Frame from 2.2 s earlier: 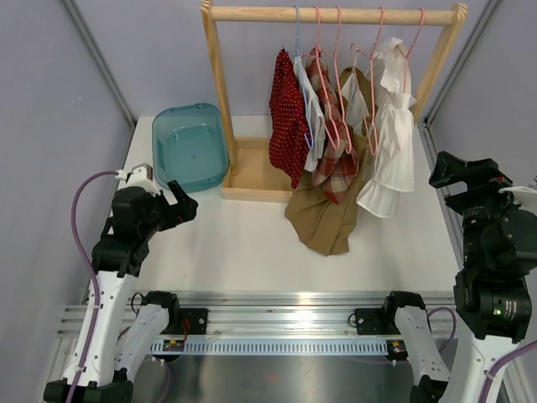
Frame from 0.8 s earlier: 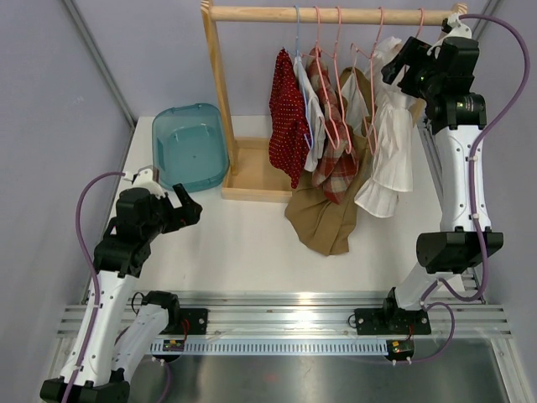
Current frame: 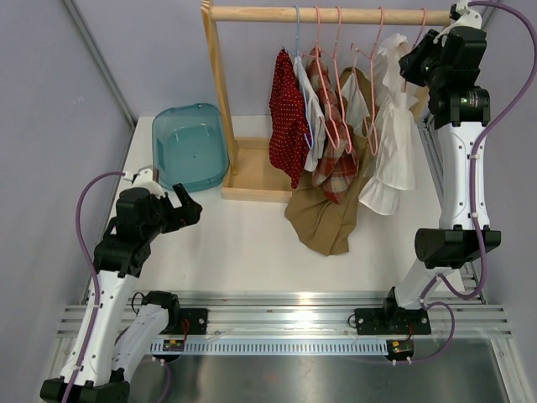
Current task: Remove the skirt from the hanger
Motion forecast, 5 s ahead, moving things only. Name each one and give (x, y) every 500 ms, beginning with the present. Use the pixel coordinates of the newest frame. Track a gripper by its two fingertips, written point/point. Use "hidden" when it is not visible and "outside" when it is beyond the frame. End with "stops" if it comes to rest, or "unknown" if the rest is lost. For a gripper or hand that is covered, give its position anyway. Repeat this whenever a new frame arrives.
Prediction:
white ruffled skirt: (391, 128) (383, 122) (390, 152) (394, 175) (398, 194) (401, 192) (408, 192) (398, 203) (389, 215) (351, 226) (263, 235)
pink wire hanger: (409, 70) (419, 61) (434, 91) (441, 122) (446, 152) (445, 154) (443, 155) (436, 161) (430, 166) (404, 228) (388, 278)
robot's left gripper: (173, 214)/(201, 206) (172, 213)/(200, 205) (222, 150)/(255, 158) (365, 227)/(396, 258) (380, 228)/(412, 260) (382, 230)/(402, 247) (390, 240)/(391, 240) (375, 301)/(375, 301) (348, 328)/(348, 328) (332, 269)/(332, 269) (221, 165)/(221, 165)
robot's right gripper: (402, 61)/(405, 62) (409, 54)/(409, 54) (424, 81)/(424, 81) (438, 128)/(438, 128) (438, 141)/(438, 141) (438, 140)/(438, 140) (439, 142)/(439, 142) (430, 156)/(430, 156) (432, 142)/(432, 142) (403, 184)/(403, 184) (399, 278)/(399, 278)

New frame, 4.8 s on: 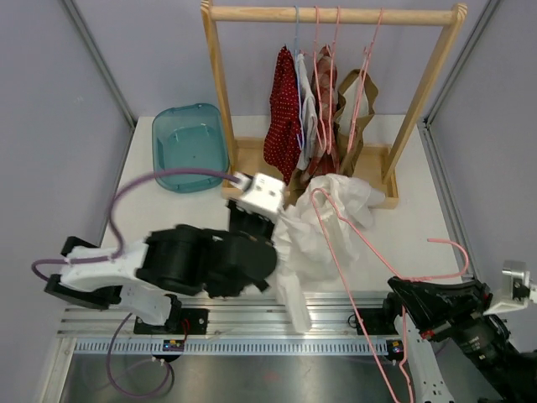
white ruffled skirt: (317, 235) (180, 235) (204, 119) (197, 137) stops
pink wire hanger: (382, 285) (398, 267) (400, 267) (410, 247) (426, 128) (408, 65) (406, 82) stops
pink wire hanger: (362, 82) (365, 82) (366, 82) (366, 82) (366, 82) (366, 82) (366, 83) (368, 86) (368, 85) (370, 84) (374, 73)
robot's left gripper: (270, 198)/(270, 198) (174, 104)/(174, 104) (133, 4)/(133, 4) (152, 65)/(184, 58) (187, 142)/(221, 139) (193, 174)/(225, 173) (197, 175)/(229, 174) (200, 177)/(231, 177) (202, 177)/(234, 178) (203, 178)/(235, 179) (216, 160)/(249, 164)
robot's right gripper: (394, 274)/(394, 274) (409, 253)/(409, 253) (409, 247)/(409, 247) (418, 228)/(418, 228) (435, 105)/(435, 105) (418, 37)/(418, 37) (408, 65)/(425, 69) (406, 52)/(442, 59) (363, 71)/(392, 76) (362, 89)/(368, 90) (370, 73)/(370, 73)

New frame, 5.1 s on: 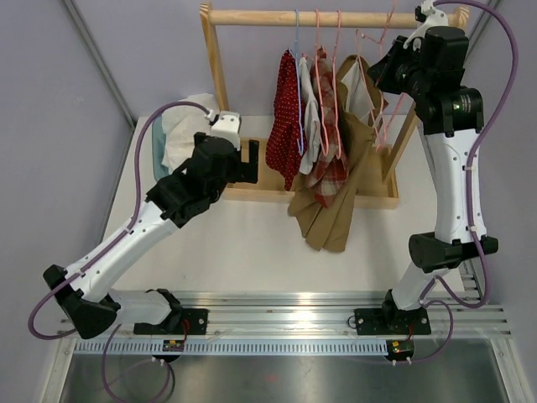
brown pleated skirt: (341, 161) (361, 166) (377, 176) (380, 187) (377, 191) (376, 197) (382, 229) (365, 227) (353, 217) (268, 178) (192, 158)
pink wire hanger: (375, 71) (399, 88) (422, 102) (425, 109) (424, 116) (426, 131) (417, 134) (417, 138) (426, 151) (439, 198) (400, 236)
robot's left gripper: (221, 156)/(255, 161) (326, 163)/(361, 190) (350, 183)/(383, 209) (376, 203)/(404, 235) (376, 200)/(406, 223) (380, 211)/(381, 213) (401, 264)/(403, 266) (381, 275)/(383, 277) (349, 258)/(351, 260) (200, 137)/(202, 138) (140, 79)/(142, 79)
robot's right gripper: (371, 71)/(371, 71) (388, 89)/(388, 89) (410, 98)/(410, 98) (412, 108)/(412, 108) (409, 112)/(409, 112) (413, 125)/(413, 125) (414, 129)/(414, 129) (422, 131)/(422, 131) (421, 140)/(421, 140) (438, 211)/(438, 211) (403, 245)/(403, 245)

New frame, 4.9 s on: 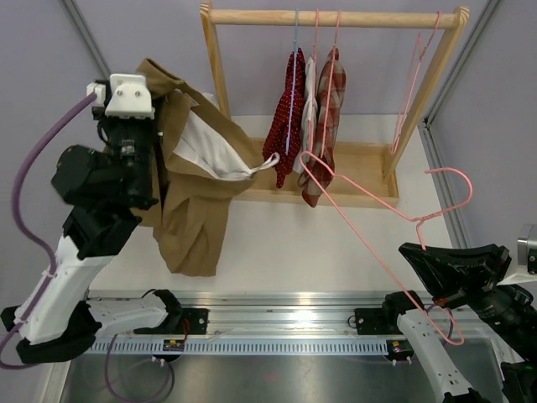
brown pleated skirt: (191, 168) (193, 116) (192, 126) (191, 138) stops
red plaid skirt: (324, 128) (324, 131) (325, 131) (327, 134) (325, 130) (327, 132) (324, 138) (326, 128) (335, 128) (346, 125) (362, 145)
pink wire hanger: (413, 84) (418, 84) (416, 84) (419, 82) (416, 81) (415, 82) (417, 86) (421, 82) (426, 82) (422, 82) (418, 82)
pink wire hanger: (401, 235) (394, 241) (402, 220) (421, 127) (400, 77) (403, 85) (394, 86) (399, 84) (397, 84) (399, 84) (402, 84)
pink wire hanger: (331, 84) (332, 84) (333, 84) (333, 84) (333, 82) (333, 84) (332, 87) (333, 84) (343, 77) (361, 77) (385, 101)
robot's left gripper: (137, 85)/(139, 85) (152, 45)/(154, 45) (145, 60)/(158, 57) (146, 117)/(177, 108) (151, 175)/(183, 167) (156, 179)/(185, 170) (160, 183)/(189, 173) (160, 183)/(189, 173) (161, 184)/(190, 175) (213, 157)/(246, 166) (309, 204)/(333, 237)
robot's right gripper: (404, 241)/(404, 241) (393, 249)/(393, 249) (402, 232)/(402, 232) (419, 133)/(419, 133) (396, 62)/(396, 62) (380, 89)/(414, 97) (352, 62)/(382, 68) (321, 83)/(342, 88) (330, 90)/(330, 90) (348, 79)/(348, 79) (371, 101)/(371, 101)

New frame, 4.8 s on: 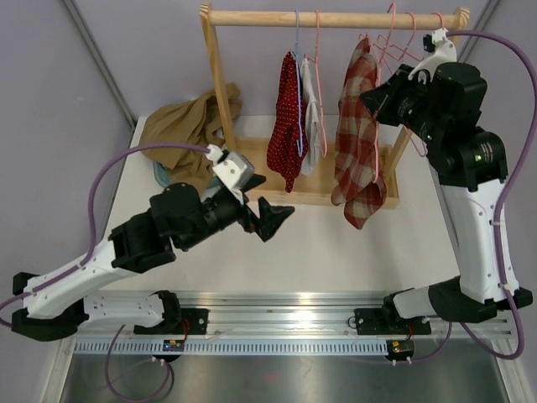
red plaid skirt: (359, 136) (366, 158) (372, 167) (369, 174) (364, 174) (358, 173) (332, 218) (312, 254) (280, 242) (203, 186) (175, 143)
pink wire hanger: (378, 92) (396, 115) (403, 126) (399, 132) (395, 131) (389, 123) (368, 89) (360, 73) (357, 79) stops
pink wire hanger: (317, 84) (317, 84) (317, 84) (317, 84) (316, 84) (316, 84) (313, 83) (307, 80) (302, 78) stops
robot's left gripper: (268, 180)/(295, 208) (325, 212)/(350, 245) (340, 207)/(365, 243) (352, 208)/(377, 245) (358, 209)/(365, 218) (330, 233)/(330, 234) (308, 295)/(308, 296) (295, 306)/(295, 306) (261, 242)/(261, 242) (161, 124)/(161, 124) (159, 49)/(161, 49)
robot's right gripper: (364, 96)/(364, 96) (379, 118)/(379, 118) (383, 130)/(383, 130) (377, 135)/(377, 135) (376, 138)/(376, 138) (375, 127)/(375, 127) (353, 87)/(353, 87) (353, 67)/(353, 67) (339, 88)/(352, 93) (351, 118)/(380, 127) (352, 155)/(379, 161)

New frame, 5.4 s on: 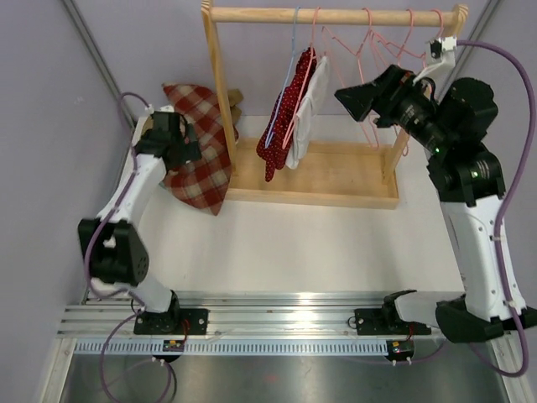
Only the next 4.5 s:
light grey skirt: (307, 113) (307, 116) (309, 110) (326, 109) (345, 117) (358, 134) (355, 144) (353, 147) (349, 172) (321, 253)
pink wire hanger: (305, 79) (308, 80) (312, 81) (331, 82) (358, 96) (381, 122) (384, 135) (387, 141) (375, 138) (354, 107)
robot's left gripper: (165, 161)/(193, 154) (153, 191)/(185, 183) (155, 199)/(186, 192) (158, 159)/(192, 157) (276, 183)/(305, 205) (325, 205)/(351, 233) (341, 197)/(365, 222) (349, 206)/(355, 211) (340, 235)/(341, 235) (316, 323)/(317, 324)
robot's right gripper: (338, 93)/(362, 95) (296, 73)/(315, 79) (307, 81)/(307, 81) (329, 65)/(329, 65) (351, 97)/(351, 97) (378, 118)/(378, 118) (379, 135)/(379, 135) (384, 141)/(384, 141) (375, 138)/(375, 138) (346, 97)/(346, 97)

